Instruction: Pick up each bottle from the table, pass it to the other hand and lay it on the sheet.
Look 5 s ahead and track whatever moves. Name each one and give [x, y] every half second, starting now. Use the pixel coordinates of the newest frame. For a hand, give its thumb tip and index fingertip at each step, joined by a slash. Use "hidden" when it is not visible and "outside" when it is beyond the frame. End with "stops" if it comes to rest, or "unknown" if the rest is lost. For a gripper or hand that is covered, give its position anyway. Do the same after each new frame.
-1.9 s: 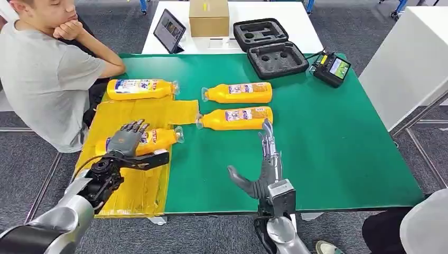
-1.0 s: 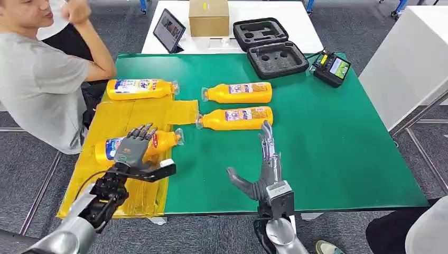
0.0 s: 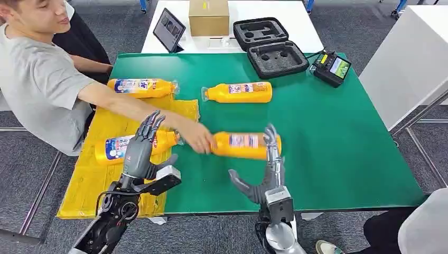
orange detergent bottle: [139, 146] [139, 146] [139, 146] [138, 135] [137, 122] [137, 108] stops
orange detergent bottle: [243, 145] [240, 159] [237, 173] [237, 175] [237, 175] [237, 175] [237, 175] [237, 175] [237, 175] [236, 169] [235, 163]
orange detergent bottle: [238, 93] [240, 113] [241, 133] [241, 138] [240, 139] stops
white handheld barcode scanner: hidden hidden hidden hidden hidden [444, 73] [439, 77] [434, 82] [430, 86] [426, 93] [422, 99]
left robot hand: [176, 155]/[165, 116] [184, 162]/[163, 123] [192, 169]/[161, 129] [194, 171]/[158, 129] [194, 171]/[155, 128] [194, 171]/[153, 126] [196, 170]/[155, 125] [199, 170]/[158, 124] [201, 169]/[161, 123] [205, 167]/[168, 122] [210, 166]/[174, 121]
right robot hand: [230, 171]/[268, 128] [237, 171]/[278, 132] [244, 172]/[288, 136] [250, 174]/[290, 138] [255, 176]/[290, 140] [260, 178]/[290, 142] [254, 183]/[275, 147] [248, 189]/[259, 151] [242, 194]/[244, 156] [242, 187]/[242, 153] [242, 180]/[240, 151]
human hand on the left: [209, 142]/[216, 147] [212, 137]/[220, 140] [215, 132]/[224, 133] [167, 96]/[173, 95] [107, 52]/[109, 48] [47, 8]/[45, 1] [57, 11]/[55, 8] [68, 13]/[65, 15] [78, 15]/[76, 21] [76, 17]/[74, 24] [73, 19]/[72, 26]
human hand on the right: outside outside outside outside outside [447, 80]/[434, 58] [441, 84]/[425, 64] [436, 88]/[415, 71] [430, 92]/[406, 78] [425, 98]/[403, 85] [420, 104]/[401, 93]

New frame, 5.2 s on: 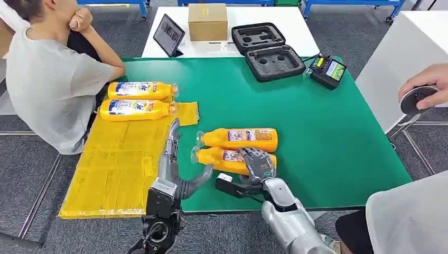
orange detergent bottle: [235, 161] [229, 160] [214, 156] [226, 151] [231, 146] [223, 146] [207, 149] [202, 153] [199, 162] stops
white handheld barcode scanner: [420, 102] [433, 82] [442, 61] hidden hidden hidden hidden hidden hidden hidden hidden
left robot hand: [211, 165]/[177, 120] [212, 163]/[179, 119] [200, 154]/[159, 114] [183, 146]/[134, 109] [196, 154]/[154, 119] [210, 163]/[173, 130] [220, 169]/[184, 138] [218, 164]/[182, 146] [221, 166]/[203, 152] [223, 166]/[214, 153] [223, 166]/[214, 154]
right robot hand: [242, 177]/[239, 150] [237, 175]/[236, 148] [224, 180]/[226, 150] [232, 177]/[240, 148] [233, 171]/[245, 142] [228, 174]/[238, 141] [219, 182]/[223, 143] [213, 186]/[216, 147] [208, 192]/[213, 154] [208, 193]/[216, 154] [202, 197]/[217, 156]
human hand on the left: [72, 20]/[71, 27] [71, 25]/[69, 32] [70, 22]/[67, 29] [72, 21]/[69, 28] [70, 21]/[66, 27] [67, 22]/[63, 28] [64, 23]/[59, 29] [64, 29]/[60, 35] stops
human hand on the right: [418, 106]/[400, 96] [440, 79]/[412, 84] [445, 76]/[427, 63] outside outside outside outside outside outside outside outside

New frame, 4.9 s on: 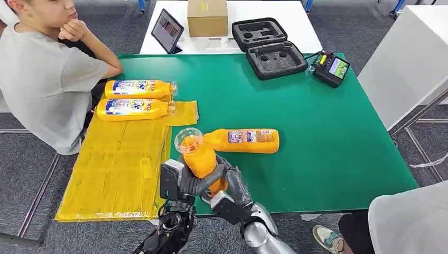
orange detergent bottle: [202, 161] [200, 161] [179, 155] [162, 153] [151, 154] [146, 152] [143, 148] [141, 143] stops
white handheld barcode scanner: hidden hidden hidden [430, 158] [395, 159] [368, 159] [362, 157] [357, 155] hidden hidden hidden
left robot hand: [223, 166]/[214, 155] [221, 165]/[214, 151] [198, 159]/[181, 138] [171, 165]/[163, 135] [156, 171]/[160, 137] [154, 168]/[157, 136] [154, 162]/[153, 131] [154, 156]/[149, 127] [153, 156]/[148, 128] [184, 169]/[174, 133] [179, 160]/[150, 122]
right robot hand: [203, 196]/[217, 157] [197, 201]/[218, 154] [193, 213]/[211, 163] [191, 217]/[208, 165] [189, 215]/[206, 164] [189, 212]/[206, 162] [189, 208]/[205, 159] [190, 205]/[205, 157] [191, 203]/[207, 155] [197, 205]/[215, 159] [219, 195]/[223, 156]
human hand on the left: [64, 30]/[59, 36] [62, 30]/[57, 36] [61, 29]/[56, 35] [73, 13]/[75, 15] [144, 51]/[153, 52] outside outside outside [78, 1]/[83, 0] [78, 1]/[83, 0] [148, 81]/[155, 82]
human hand on the right: outside outside outside [430, 133]/[408, 138] [386, 131]/[365, 136] [354, 129]/[333, 134] [349, 128]/[329, 133] [345, 127]/[325, 131] outside outside outside

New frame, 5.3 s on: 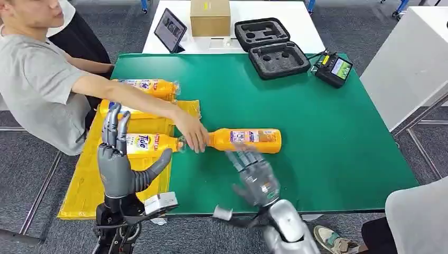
orange detergent bottle: [140, 145] [140, 145] [140, 145] [140, 145] [140, 145] [140, 145] [125, 130] stops
orange detergent bottle: [239, 140] [237, 172] [236, 170] [232, 171] [229, 172] [228, 172] [228, 172] [228, 172] [228, 172] [228, 172] [229, 168]
white handheld barcode scanner: hidden [440, 29] [447, 53] hidden hidden hidden [445, 74] [434, 79] [424, 85] [419, 85] [415, 87]
left robot hand: [169, 150]/[128, 113] [181, 152]/[134, 114] [192, 154]/[147, 114] [196, 153]/[154, 113] [198, 153]/[158, 112] [199, 157]/[162, 116] [202, 159]/[167, 119] [205, 161]/[172, 120] stops
right robot hand: [234, 187]/[227, 152] [263, 162]/[265, 125] [251, 160]/[253, 124] [220, 174]/[222, 134] [207, 187]/[209, 146] [220, 194]/[220, 157] [225, 195]/[223, 158] [234, 192]/[234, 155] [236, 190]/[238, 154] [238, 188]/[240, 152] [241, 183]/[242, 150]
human hand on the left: [199, 141]/[209, 143] [194, 172]/[202, 177] [193, 166]/[201, 172] [187, 166]/[195, 173] [169, 161]/[176, 169] [134, 140]/[141, 149] [119, 122]/[131, 124] [41, 32]/[37, 29] [51, 19]/[46, 24] [62, 21]/[58, 28] [66, 23]/[62, 30]
human hand on the right: outside [442, 34]/[431, 17] [447, 56]/[444, 36] outside outside outside [447, 81]/[441, 60] [429, 85]/[419, 70] [416, 90]/[409, 75] [411, 90]/[406, 75] [407, 91]/[402, 76]

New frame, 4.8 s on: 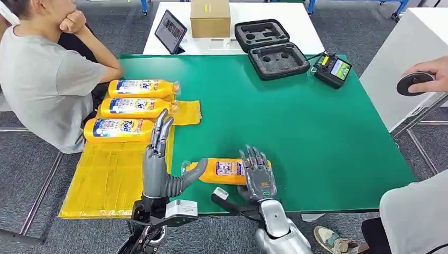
orange detergent bottle: [228, 172] [230, 163] [228, 159] [228, 157] [219, 151] [215, 155] [223, 148] [221, 143] [208, 150] [201, 157] [196, 159]
white handheld barcode scanner: [417, 85] [412, 90] [408, 87] [428, 72] [444, 49] hidden hidden [445, 69] hidden hidden hidden
left robot hand: [206, 159]/[172, 117] [206, 158]/[173, 116] [206, 158]/[175, 116] [207, 158]/[176, 116] [200, 155]/[165, 114] [165, 145]/[115, 118] [200, 164]/[163, 136] [215, 170]/[182, 137] [219, 170]/[187, 143] [212, 163]/[184, 149] [214, 161]/[195, 152]
right robot hand: [239, 187]/[241, 151] [243, 179]/[243, 150] [244, 176]/[242, 147] [244, 174]/[243, 145] [235, 173]/[237, 144] [225, 183]/[233, 152] [227, 178]/[240, 148] [227, 172]/[238, 143] [220, 182]/[226, 148] [210, 186]/[216, 153] [203, 191]/[212, 156]
human hand on the left: [64, 22]/[60, 29] [68, 24]/[64, 31] [64, 30]/[60, 36] [59, 34]/[54, 40] [57, 34]/[52, 41] [55, 30]/[50, 36] [55, 31]/[50, 36] [55, 31]/[50, 36] [56, 27]/[52, 33] stops
human hand on the right: [409, 89]/[404, 74] [404, 94]/[400, 78] [400, 89]/[396, 76] [423, 68]/[411, 65] [445, 50]/[440, 60] outside [447, 49]/[447, 62] [445, 57]/[439, 77] [447, 74]/[445, 88] outside outside

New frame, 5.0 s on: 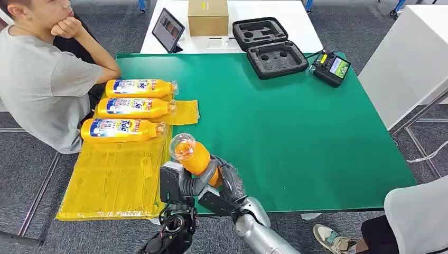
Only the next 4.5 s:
orange detergent bottle: [196, 159] [194, 156] [190, 153] [180, 151] [164, 150] [125, 154] [122, 160] [130, 159] [132, 154] [131, 156]
white handheld barcode scanner: hidden hidden hidden hidden [445, 83] [444, 107] [445, 148] [444, 146] hidden hidden
left robot hand: [214, 161]/[196, 152] [214, 160]/[199, 151] [211, 156]/[196, 146] [193, 159]/[185, 139] [163, 167]/[168, 132] [136, 170]/[139, 137] [135, 174]/[138, 142] [143, 173]/[148, 138] [146, 171]/[151, 137] [147, 174]/[155, 138]
right robot hand: [203, 192]/[212, 156] [201, 189]/[212, 157] [198, 185]/[210, 155] [198, 187]/[211, 156] [199, 193]/[213, 159] [211, 189]/[216, 162] [213, 184]/[216, 158] [206, 181]/[216, 149] [200, 186]/[216, 147] [202, 187]/[218, 147]
human hand on the left: [56, 27]/[51, 33] [56, 27]/[51, 33] [56, 27]/[51, 33] [56, 28]/[51, 33] [55, 28]/[50, 34] [55, 29]/[50, 34] [58, 26]/[53, 32] [66, 20]/[63, 27] [55, 32]/[50, 37] [55, 33]/[50, 39]
human hand on the right: outside outside outside outside [433, 79]/[439, 93] [435, 101]/[432, 112] [438, 134]/[422, 140] [435, 128]/[419, 134] [445, 61]/[447, 76] outside

